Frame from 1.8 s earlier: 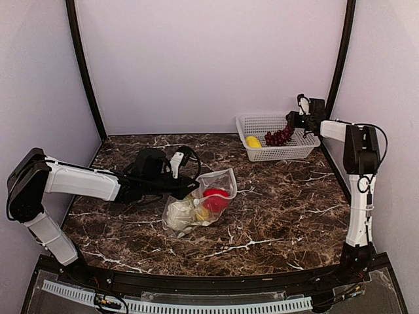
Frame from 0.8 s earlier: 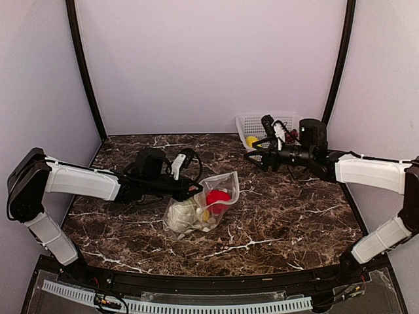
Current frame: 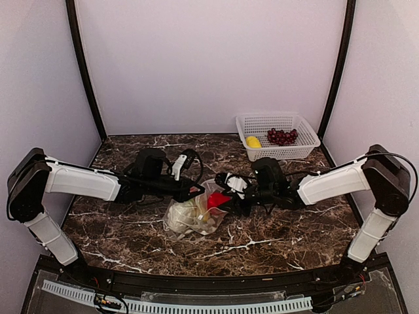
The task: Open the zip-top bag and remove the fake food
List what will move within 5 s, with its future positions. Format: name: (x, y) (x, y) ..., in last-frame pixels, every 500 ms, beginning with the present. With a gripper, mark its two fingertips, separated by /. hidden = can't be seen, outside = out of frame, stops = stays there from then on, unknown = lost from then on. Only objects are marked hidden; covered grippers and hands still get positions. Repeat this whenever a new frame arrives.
red bell pepper: (219, 201) (217, 201) (218, 197) (229, 175) (257, 134) (281, 119) (292, 133) (297, 137) (294, 142) stops
robot's right gripper: (218, 207)/(222, 195) (210, 209)/(216, 190) (211, 205)/(215, 192) (219, 200)/(223, 185) (252, 127)/(261, 120) (278, 117)/(288, 114) (288, 127)/(298, 126) (292, 132)/(305, 131) (286, 113)/(300, 112) (242, 156)/(253, 148) (216, 190)/(223, 183)

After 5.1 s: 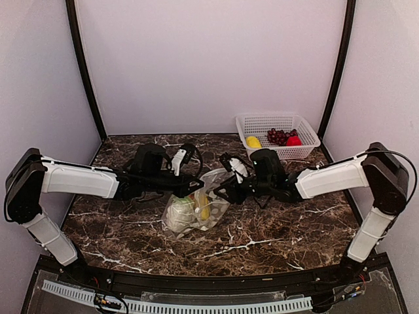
clear dotted zip-top bag: (198, 203) (195, 207) (192, 210) (193, 211) (196, 207) (198, 206) stops
yellow corn cob: (204, 206) (198, 204) (198, 202) (205, 201) (212, 199) (223, 199) (247, 155) (266, 123) (268, 124) (264, 139) (264, 140)
robot's right gripper: (214, 192)/(221, 186) (199, 201)/(211, 194) (192, 208)/(206, 201) (197, 209)/(205, 204) (208, 208)/(216, 203) (219, 207)/(227, 202) (242, 167)/(251, 163) (267, 124)/(275, 122) (262, 124)/(270, 123) (256, 128)/(269, 126) (258, 121)/(271, 119)

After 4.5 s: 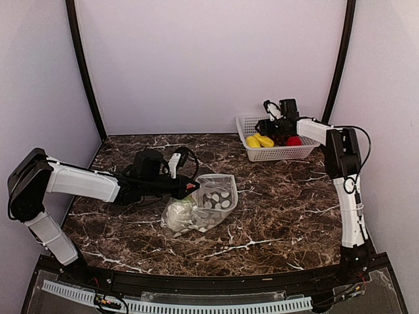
clear dotted zip-top bag: (201, 205) (201, 205) (201, 205) (201, 206) (200, 211) (199, 213) (200, 214) (200, 217) (200, 220) stops
white cauliflower with green leaves: (179, 213) (179, 213) (180, 213) (182, 213) (184, 216) (187, 220) (189, 222) (189, 226) (191, 230) (194, 231) (198, 231)
small orange pumpkin: (188, 190) (188, 190) (188, 190) (190, 192) (195, 196) (199, 199) (200, 201) (202, 203) (203, 205) stops
robot's left gripper: (198, 186)/(199, 186) (198, 186)/(199, 186) (199, 185)/(199, 186) (206, 182)/(206, 182) (189, 176)/(201, 180) (163, 201)/(179, 205) (180, 207)/(183, 208) (184, 206)/(188, 207) (164, 207)/(177, 209) (173, 227)/(177, 227) (186, 228)/(186, 228)
robot's right gripper: (256, 128)/(269, 126) (257, 122)/(270, 119) (236, 165)/(245, 160) (215, 196)/(221, 192) (208, 209)/(219, 205) (214, 219)/(223, 213) (213, 214)/(219, 208) (202, 221)/(209, 214) (205, 228)/(212, 223) (204, 232)/(209, 228) (203, 228)/(208, 226)

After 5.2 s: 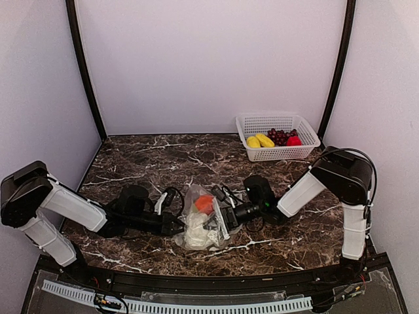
clear dotted zip-top bag: (204, 221) (206, 220) (201, 214) (196, 213) (193, 211) stops
white cauliflower with green leaves: (200, 230) (202, 230) (213, 226) (223, 225) (235, 218) (250, 193) (268, 132) (271, 129) (271, 138) stops
small orange pumpkin: (205, 204) (208, 205) (203, 201) (199, 200) (194, 198) (190, 197) stops
robot's left gripper: (188, 227)/(188, 227) (188, 224)/(189, 224) (175, 207)/(175, 207) (164, 208)/(164, 208) (158, 208)/(158, 208) stops
robot's right gripper: (204, 227)/(208, 226) (208, 229)/(211, 227) (219, 219)/(221, 218) (226, 222)/(229, 221) (236, 212)/(239, 210) (255, 196)/(258, 195) (272, 124)/(276, 125) (272, 127)/(277, 128) (272, 131)/(288, 132) (274, 132)/(288, 131) (247, 202)/(255, 194)

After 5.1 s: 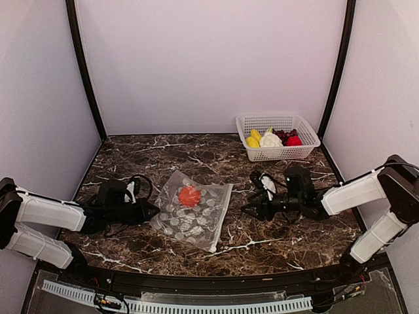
clear dotted zip-top bag: (191, 210) (192, 209) (194, 206) (194, 207) (193, 206) (192, 204) (178, 194) (163, 186) (160, 181) (160, 178) (162, 177)
small orange pumpkin: (189, 196) (192, 197) (207, 205) (207, 206) (205, 205) (212, 207) (228, 210) (248, 169) (259, 132) (273, 115) (268, 113)
robot's left gripper: (159, 210)/(159, 209) (161, 208)/(161, 208) (169, 196)/(169, 196) (170, 197)/(170, 197) (172, 198)/(173, 198) (165, 195)/(165, 195) (148, 192)/(149, 192) (132, 187)/(132, 187) (132, 184)/(132, 184) (133, 180)/(133, 180) (134, 179)/(134, 179)
robot's right gripper: (242, 209)/(248, 200) (216, 216)/(223, 201) (209, 220)/(218, 199) (207, 220)/(216, 199) (199, 216)/(207, 196) (206, 217)/(214, 200) (221, 222)/(228, 206) (242, 171)/(255, 159) (254, 121)/(268, 117) (268, 115)/(281, 113) (259, 110)/(273, 108)

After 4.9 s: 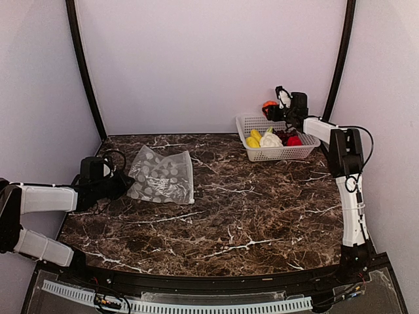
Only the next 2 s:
small orange pumpkin: (270, 109) (260, 127) stops
robot's left gripper: (134, 180)/(134, 180) (134, 179)/(134, 179) (133, 176)/(135, 175) (122, 167)/(138, 155) (132, 156)/(152, 150)
robot's right gripper: (263, 110)/(276, 109) (255, 115)/(271, 113) (263, 110)/(280, 107) (275, 122)/(291, 121) (268, 156)/(283, 152)

